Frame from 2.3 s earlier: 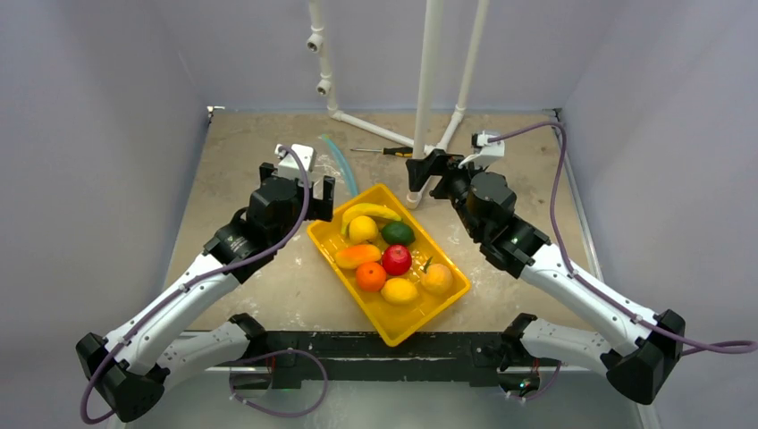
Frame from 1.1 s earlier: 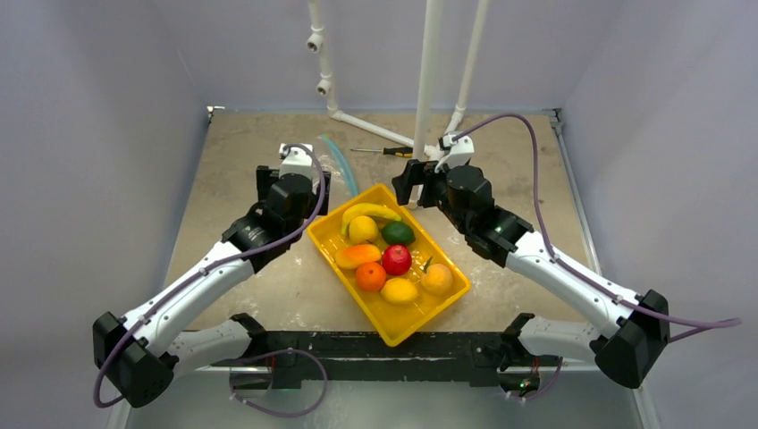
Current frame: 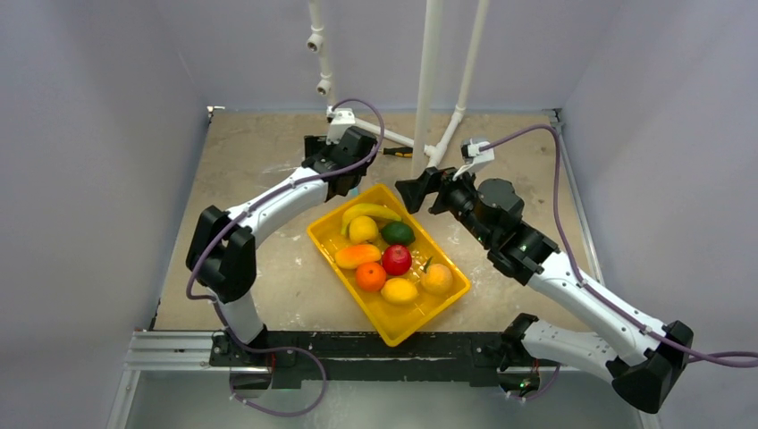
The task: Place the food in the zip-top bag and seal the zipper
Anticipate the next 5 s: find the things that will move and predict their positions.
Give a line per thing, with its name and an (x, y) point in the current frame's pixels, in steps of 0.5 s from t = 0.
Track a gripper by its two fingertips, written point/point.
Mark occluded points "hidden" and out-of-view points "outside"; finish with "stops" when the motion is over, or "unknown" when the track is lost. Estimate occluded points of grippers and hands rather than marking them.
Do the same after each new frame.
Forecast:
clear zip-top bag with blue zipper: (306, 177) (306, 177) (306, 177) (305, 177) (302, 175) (298, 170) (295, 165) (294, 168) (295, 176) (295, 182) (295, 186)
robot's left gripper: (311, 162)/(347, 161) (317, 166)/(349, 163) (308, 170)/(339, 167) (312, 181)/(334, 179) (323, 184)/(324, 184) (317, 175)/(318, 175) (311, 168)/(312, 168) (309, 169)/(310, 169) (310, 186)/(311, 186) stops
robot's right gripper: (398, 181)/(430, 173) (397, 184)/(429, 175) (398, 185)/(429, 175) (394, 186)/(425, 176) (394, 186)/(425, 176) (394, 186)/(425, 177) (392, 187)/(422, 177) (376, 189)/(403, 180) (354, 195)/(378, 188) (333, 194)/(353, 190) (329, 191)/(342, 189)

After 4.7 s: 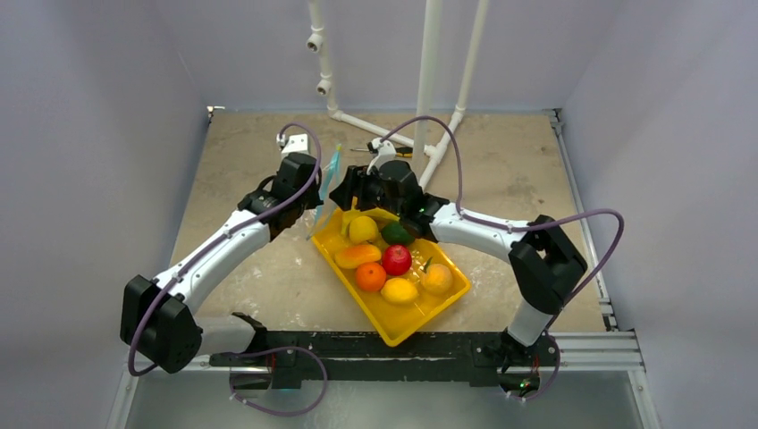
clear zip-top bag with blue zipper: (295, 184) (295, 187) (297, 193) (298, 198) (297, 197) (293, 197) (291, 199) (291, 202) (290, 204) (290, 208) (289, 212)
robot's left gripper: (309, 192)/(310, 192) (309, 193)/(310, 193) (309, 196)/(316, 195) (303, 199)/(322, 198) (310, 209)/(330, 209) (298, 211)/(320, 211) (293, 208)/(314, 207) (293, 200)/(311, 199) (296, 195)/(299, 195) (288, 189)/(290, 189) (273, 193)/(275, 194)
robot's right gripper: (331, 194)/(350, 191) (331, 190)/(340, 189) (334, 191)/(334, 191) (333, 194)/(333, 194) (331, 191)/(331, 191) (323, 187)/(323, 187) (321, 190)/(321, 190) (322, 196)/(322, 196) (322, 198)/(322, 198) (327, 204)/(327, 204) (331, 210)/(331, 210)

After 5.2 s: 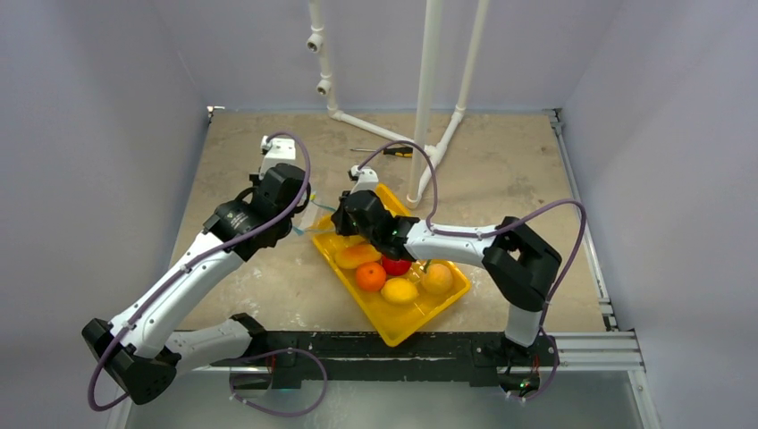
clear zip-top bag with blue zipper: (289, 213) (289, 213) (284, 212) (280, 211) (277, 211) (277, 214) (277, 218) (277, 222) stops
round orange: (371, 276) (371, 276) (371, 276) (371, 276) (371, 276) (373, 276) (374, 274) (361, 251) (337, 220) (317, 214) (301, 231)
robot's left gripper: (268, 194)/(269, 195) (267, 194)/(268, 195) (268, 195)/(270, 195) (271, 196)/(273, 196) (263, 192)/(265, 192) (260, 200)/(261, 200) (269, 208)/(271, 208) stops
robot's right gripper: (334, 216)/(334, 216) (331, 216)/(334, 215) (327, 206)/(345, 204) (352, 224)/(374, 221) (360, 254)/(385, 248) (360, 274)/(387, 267) (366, 276)/(388, 271) (354, 254)/(375, 251) (329, 223)/(351, 219) (297, 213)/(318, 208) (289, 224)/(312, 217)

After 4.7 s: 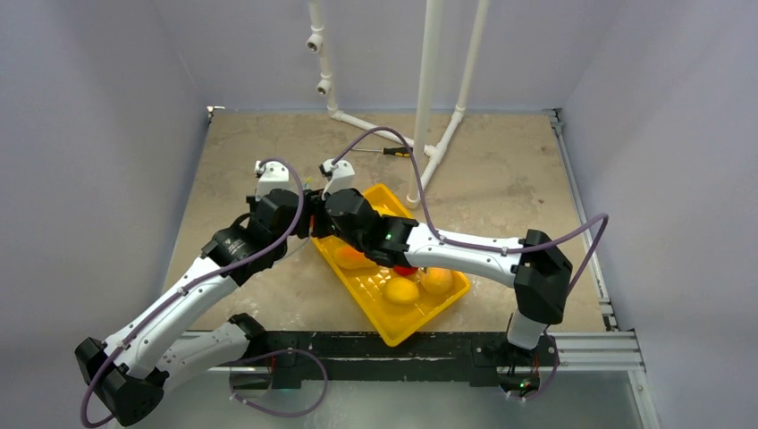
round orange: (308, 217) (297, 238) (255, 225) stops
round yellow fruit: hidden hidden hidden hidden (362, 229) hidden hidden hidden (354, 198) (325, 199) (306, 215)
robot's right gripper: (291, 216)/(312, 210) (285, 224)/(316, 215) (289, 218)/(322, 210) (314, 221)/(347, 215) (344, 227)/(376, 223) (351, 233)/(382, 229) (350, 230)/(380, 226) (354, 227)/(378, 224) (342, 203)/(368, 201) (315, 201)/(338, 195) (295, 221)/(317, 213)

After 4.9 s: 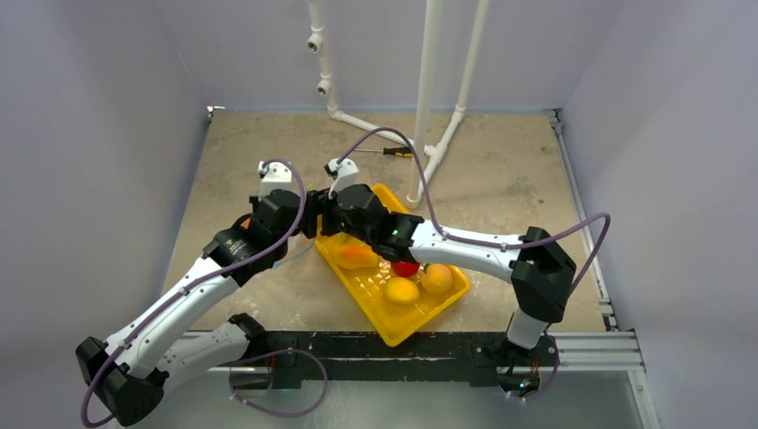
round yellow fruit: (310, 210) (290, 235) (280, 241) stops
robot's right gripper: (297, 218)/(319, 209) (290, 228)/(319, 217) (293, 223)/(323, 213) (321, 222)/(353, 215) (354, 232)/(389, 231) (384, 232)/(418, 239) (385, 228)/(417, 235) (391, 223)/(403, 226) (385, 222)/(411, 228) (377, 218)/(406, 224) (376, 227)/(404, 232)

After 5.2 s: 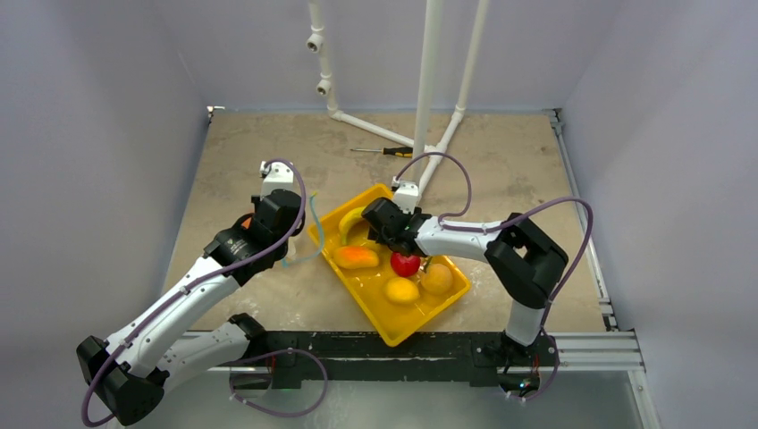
round orange: (255, 225) (255, 225) (255, 225) (255, 225) (255, 225) (254, 225) (252, 225) (252, 225) (252, 225) (256, 224) (272, 218)
dark green avocado: (387, 232) (379, 223) (356, 202) (330, 209) (308, 223) (296, 233) (289, 244) (290, 247) (290, 247) (287, 247) (282, 243)
robot's right gripper: (378, 228)/(401, 232) (368, 218)/(393, 222) (341, 207)/(366, 205) (318, 217)/(339, 207) (295, 233)/(316, 221) (285, 237)/(307, 224) (283, 235)/(312, 220) (301, 232)/(330, 222) (309, 247)/(333, 241) (311, 241)/(312, 241) (301, 224)/(301, 224)

